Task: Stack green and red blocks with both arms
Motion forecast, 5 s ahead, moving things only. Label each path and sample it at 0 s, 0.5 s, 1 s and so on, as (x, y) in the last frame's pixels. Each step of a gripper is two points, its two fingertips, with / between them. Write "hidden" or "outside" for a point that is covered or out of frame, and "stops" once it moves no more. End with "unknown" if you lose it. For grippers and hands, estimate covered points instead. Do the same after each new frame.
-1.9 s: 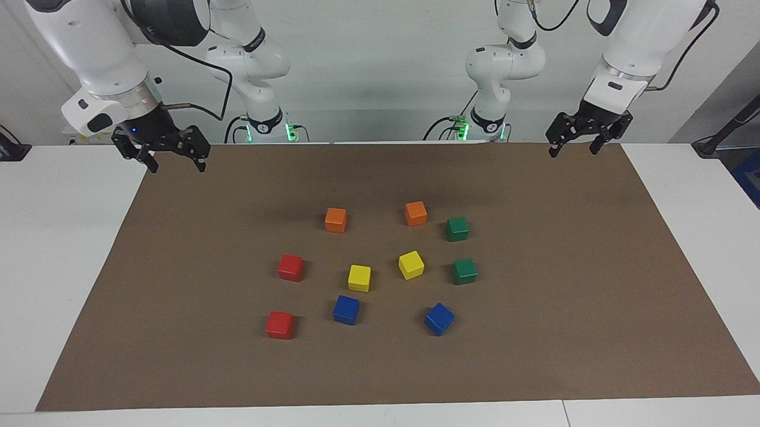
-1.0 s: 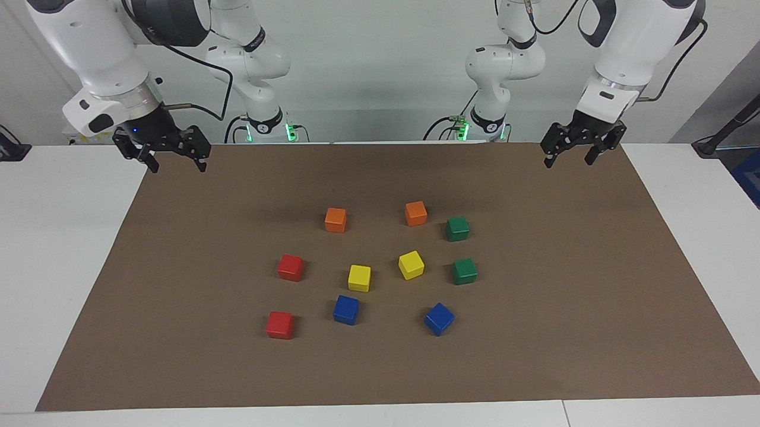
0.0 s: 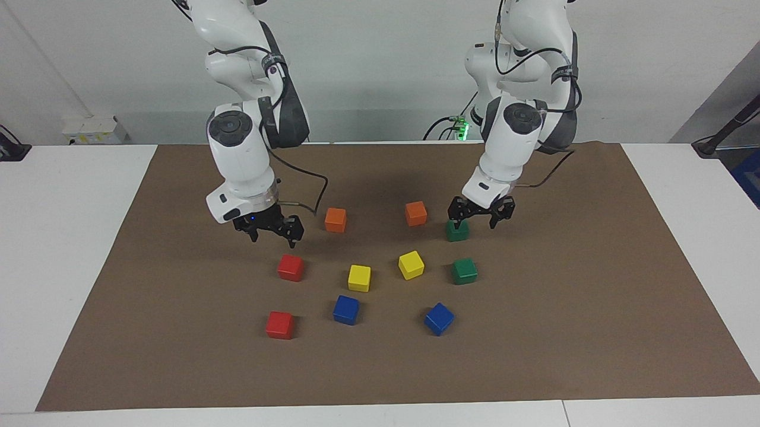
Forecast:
red cube: (291, 268) (291, 268) (291, 268) (291, 268) (289, 268) (286, 268) (240, 247) (203, 247) (205, 259) stops
green cube: (457, 229) (457, 229) (457, 229) (469, 230) (520, 236) (551, 247) (558, 254) stops
robot's left gripper: (458, 229)/(491, 228) (453, 236)/(482, 231) (446, 235)/(474, 229) (450, 234)/(466, 231) (509, 236)/(526, 234) (544, 250)/(561, 249) (547, 257)/(565, 257) (553, 258)/(572, 258) (555, 260)/(588, 257) (484, 275)/(516, 265) (462, 282)/(491, 272)
robot's right gripper: (257, 240)/(291, 246) (261, 248)/(295, 253) (272, 259)/(305, 263) (272, 267)/(304, 270) (276, 272)/(301, 274) (278, 272)/(297, 274) (233, 250)/(254, 251) (191, 249)/(211, 249) (197, 264)/(217, 264) (196, 266)/(217, 267) (181, 258)/(216, 259)

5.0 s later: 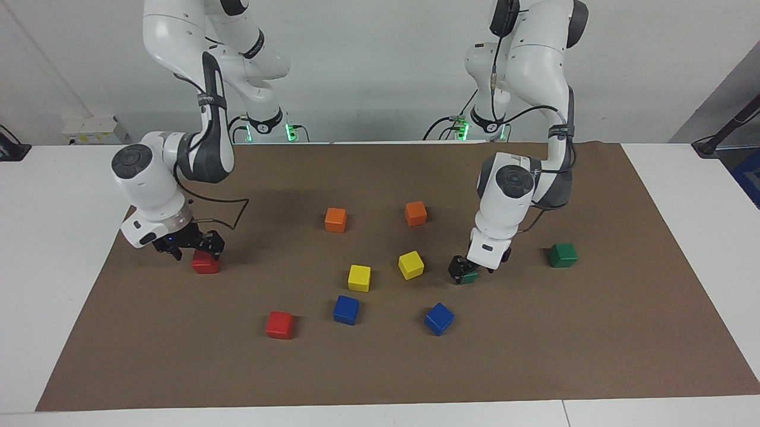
red cube: (280, 325) (280, 325) (280, 325) (280, 325) (280, 325) (279, 328) (266, 315) (218, 272) (200, 256) (196, 254) (194, 254)
green cube: (464, 272) (471, 271) (541, 251) (566, 248) (577, 247) stops
robot's left gripper: (460, 282)/(490, 272) (457, 281)/(476, 273) (530, 256)/(549, 252) (568, 252)/(588, 251) (564, 252)/(583, 251) (564, 250)/(583, 250) (555, 250)/(587, 249) (583, 211)/(621, 208) (574, 175)/(614, 173) (580, 175)/(619, 174) (569, 177)/(608, 176)
robot's right gripper: (180, 257)/(215, 258) (188, 240)/(227, 243) (238, 277)/(276, 282) (259, 310)/(296, 314) (261, 328)/(297, 331) (266, 334)/(287, 337) (261, 327)/(282, 329) (201, 274)/(224, 277) (188, 266)/(209, 268) stops

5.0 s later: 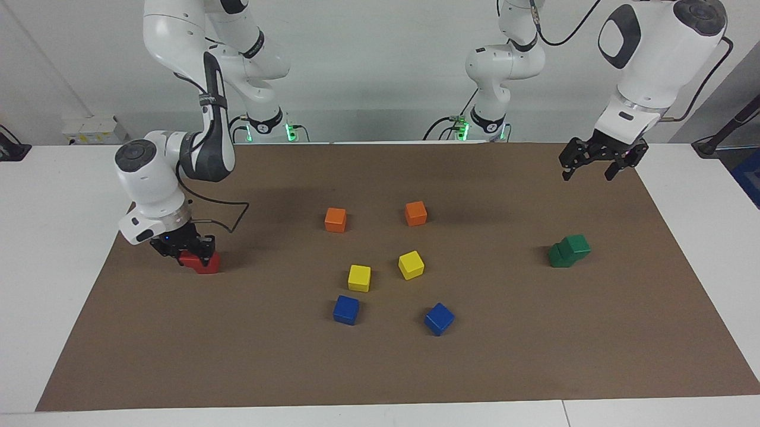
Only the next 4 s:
robot's right gripper: (184, 263)/(204, 264) (184, 262)/(204, 264) (177, 259)/(212, 262) (169, 251)/(207, 253) (170, 212)/(213, 212) (172, 187)/(216, 185) (168, 179)/(212, 178) (170, 173)/(213, 172) (170, 173)/(213, 171)

